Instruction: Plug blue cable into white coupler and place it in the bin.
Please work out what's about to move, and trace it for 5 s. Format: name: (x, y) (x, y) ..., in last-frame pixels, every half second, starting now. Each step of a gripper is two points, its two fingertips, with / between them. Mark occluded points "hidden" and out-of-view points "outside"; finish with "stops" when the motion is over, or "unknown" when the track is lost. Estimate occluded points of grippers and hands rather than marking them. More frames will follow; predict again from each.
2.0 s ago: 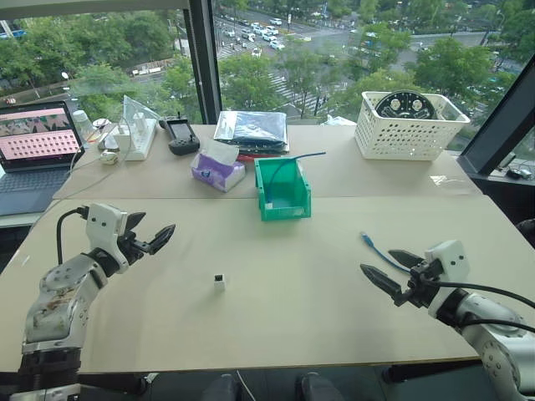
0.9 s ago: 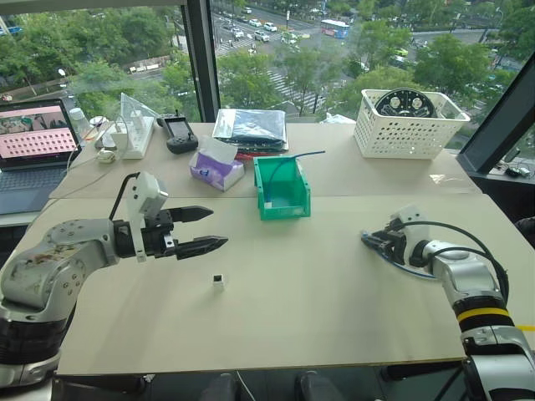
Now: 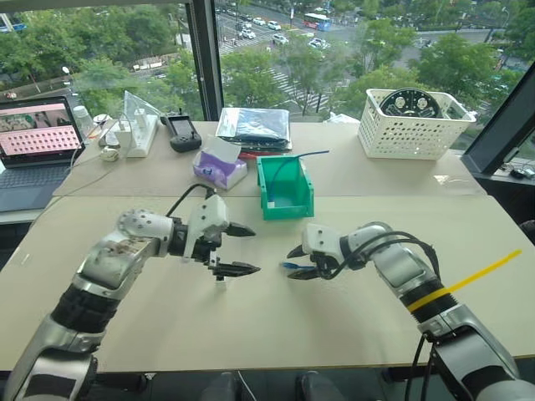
blue network cable: (327, 261) (327, 261) (327, 261) (328, 257) (329, 232) (342, 234) (339, 230) (366, 231) (366, 230) (374, 215) (366, 203)
left gripper: (256, 234)/(261, 269) (283, 249)/(283, 282) (292, 257)/(293, 282) (292, 259)/(293, 265) (305, 236)/(307, 243) (318, 235)/(321, 242) (315, 231)/(318, 239) (336, 232)/(339, 241) (336, 232)/(339, 241) (310, 203)/(322, 232) (233, 214)/(251, 241)
right gripper: (287, 276)/(287, 257) (334, 265)/(347, 236) (350, 281)/(373, 260) (353, 288)/(376, 268) (332, 225)/(338, 224) (334, 211)/(337, 216) (369, 232)/(374, 237) (336, 221)/(344, 243) (336, 226)/(339, 233) (349, 214)/(351, 221) (344, 203)/(346, 209)

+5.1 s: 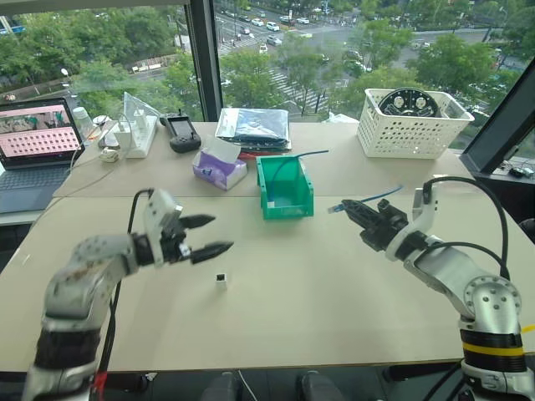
blue network cable: (364, 200) (360, 202) (358, 204) (358, 206) (358, 205) (362, 206) (386, 210) (405, 214) (410, 212) (406, 209) (403, 209)
white cable coupler: (220, 282) (220, 282) (220, 282) (220, 282) (220, 282) (244, 273) (282, 268) (296, 275) stops
left gripper: (216, 218)/(234, 243) (209, 245)/(232, 265) (208, 261)/(239, 275) (209, 273)/(237, 281) (215, 279)/(235, 281) (245, 270)/(255, 277) (290, 266)/(292, 278) (305, 270)/(303, 288) (304, 264)/(301, 293) (297, 266)/(302, 294) (297, 267)/(308, 290)
right gripper: (342, 200)/(344, 207) (337, 203)/(340, 209) (334, 206)/(337, 212) (334, 208)/(336, 214) (334, 207)/(336, 213) (338, 208)/(341, 214) (358, 210)/(361, 217) (373, 212)/(376, 219) (377, 210)/(380, 218) (374, 208)/(377, 215) (372, 208)/(375, 215)

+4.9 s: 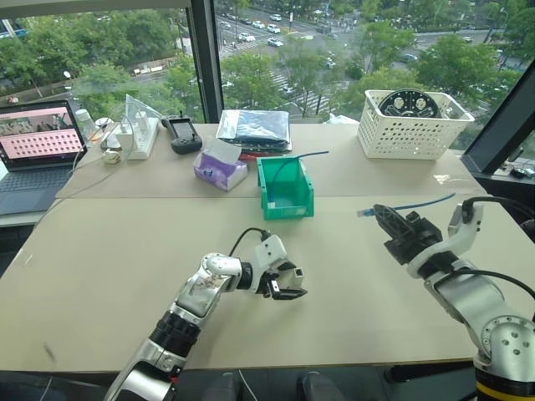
blue network cable: (405, 207) (397, 218) (365, 234) (334, 249) (329, 242) (328, 242) (327, 241) (326, 236) (322, 232) (319, 228) (314, 227)
white cable coupler: (298, 276) (299, 274) (295, 269) (292, 267) stops
left gripper: (297, 267)/(308, 292) (300, 270)/(307, 285) (296, 268)/(300, 277) (292, 267)/(296, 277) stops
right gripper: (374, 206)/(376, 212) (365, 217)/(368, 224) (333, 236)/(335, 242) (305, 258)/(308, 264) (300, 253)/(303, 259) (300, 253)/(303, 259) (300, 253)/(303, 259) (299, 252)/(303, 258) (296, 253)/(301, 256) (294, 253)/(299, 256) (291, 255)/(297, 257)

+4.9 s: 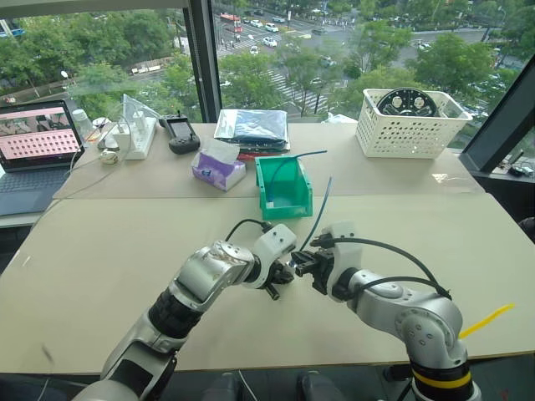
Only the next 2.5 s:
blue network cable: (314, 226) (314, 231) (348, 225) (349, 161) (303, 140) (283, 162)
white cable coupler: (289, 267) (289, 272) (313, 257) (309, 199) (281, 180) (277, 202)
left gripper: (288, 268)/(293, 278) (286, 268)/(293, 282) (277, 260)/(298, 288) (258, 260)/(276, 287) (223, 235)/(246, 253) (219, 210)/(246, 224)
right gripper: (291, 254)/(297, 256) (290, 258)/(296, 261) (322, 242)/(327, 247) (319, 182)/(324, 187) (289, 153)/(299, 155) (292, 132)/(320, 124)

